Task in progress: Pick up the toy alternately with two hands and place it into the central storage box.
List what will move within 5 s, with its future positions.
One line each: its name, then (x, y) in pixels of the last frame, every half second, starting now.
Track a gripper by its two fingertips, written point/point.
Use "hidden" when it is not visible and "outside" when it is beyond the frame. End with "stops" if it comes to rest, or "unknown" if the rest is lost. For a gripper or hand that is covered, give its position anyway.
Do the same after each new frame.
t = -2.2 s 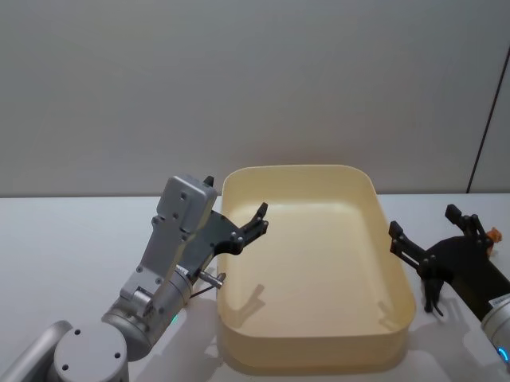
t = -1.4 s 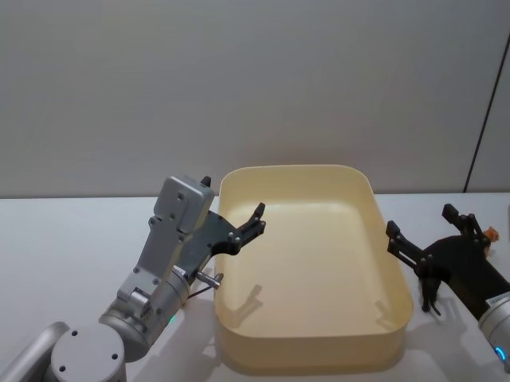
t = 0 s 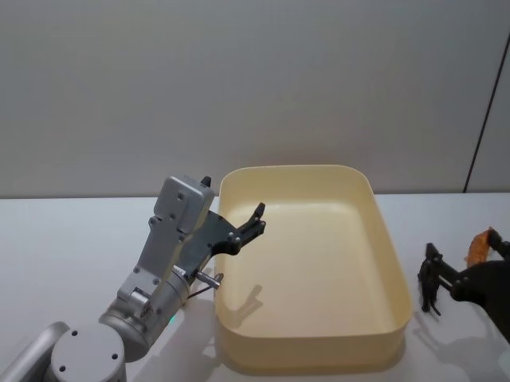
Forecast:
orange toy tiger: (481, 258) (481, 258) (481, 258) (481, 258) (478, 256) (468, 249) (460, 240) (463, 204) (436, 157) (388, 133) (340, 157)
robot's right gripper: (430, 246)/(488, 233) (474, 236)/outside (465, 237)/outside (457, 237)/outside (445, 245)/(496, 243) (442, 248)/(472, 247) (449, 244)/(463, 243) (452, 206)/(467, 204) (427, 158)/(443, 155) (373, 136)/(387, 131) (312, 147)/(325, 142)

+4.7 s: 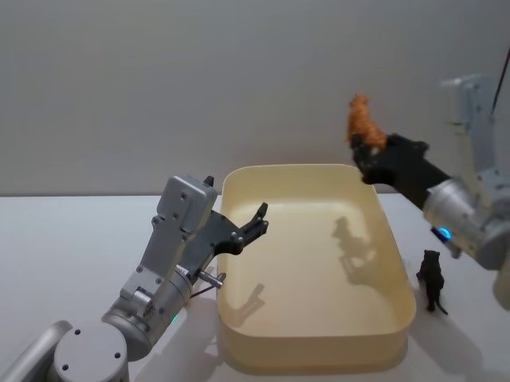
orange toy tiger: (366, 129) (323, 176) (289, 219) (289, 250) (289, 268) stops
robot's right gripper: (345, 136)/(359, 131) (296, 161)/(308, 155) (274, 178)/(296, 168) (267, 185)/(305, 167) (307, 180)/(349, 163) (362, 188)/(407, 175) (391, 223)/(437, 211) (415, 244)/(463, 233) (422, 265)/(471, 255) (410, 277)/(457, 266) (409, 279)/(443, 271)

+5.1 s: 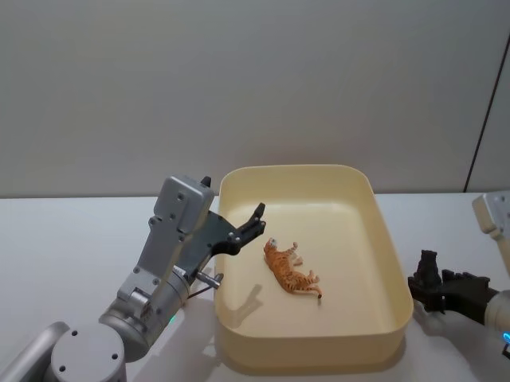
black toy panther: (429, 279) (427, 263) (414, 235) (384, 212) (353, 189) (335, 228) (331, 260) stops
robot's left gripper: (205, 181)/(256, 206) (205, 181)/(256, 206) (205, 181)/(256, 206) (205, 181)/(256, 206) (205, 181)/(256, 206) (205, 181)/(256, 206) (205, 181)/(256, 206) (205, 181)/(256, 206) (205, 181)/(256, 206) (199, 192)/(250, 216) (161, 220)/(214, 237)
robot's right gripper: (410, 279)/(440, 272) (415, 268)/(431, 265) (417, 219)/(434, 216) (392, 162)/(409, 158) (346, 170)/(361, 165) (283, 208)/(320, 195) (281, 207)/(318, 194) (287, 185)/(325, 169) (328, 163)/(370, 148) (351, 158)/(396, 143) (359, 156)/(405, 141)

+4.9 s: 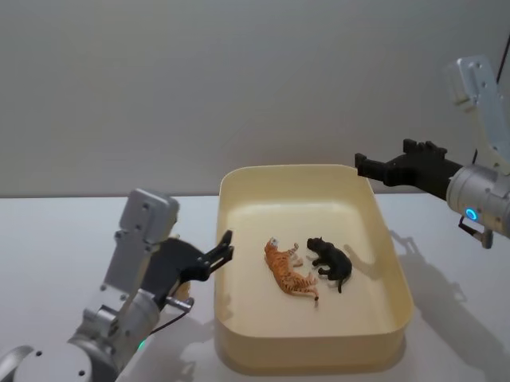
yellow toy alpaca: (179, 268) (179, 268) (179, 268) (179, 268) (178, 267) (177, 266) (176, 265) (174, 250) (181, 222) (205, 188) (229, 170)
robot's left gripper: (170, 216)/(222, 235) (135, 232)/(190, 243) (140, 246)/(192, 263) (139, 250)/(189, 267) (143, 252)/(191, 268) (145, 255)/(193, 271) (153, 259)/(185, 269) (161, 259)/(177, 264) (166, 217)/(182, 224) (195, 186)/(211, 194) (219, 169)/(235, 177)

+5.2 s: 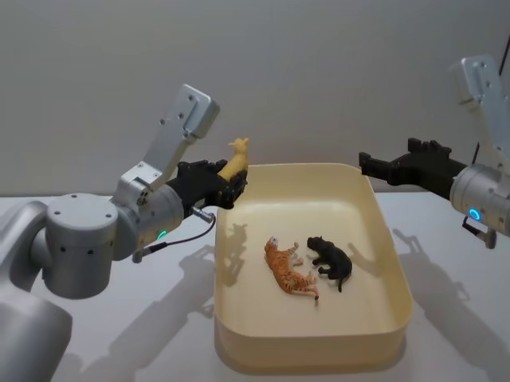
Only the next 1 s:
yellow toy alpaca: (233, 166) (300, 220) (299, 219)
robot's left gripper: (222, 166)/(238, 174) (216, 157)/(252, 174) (213, 155)/(257, 176)

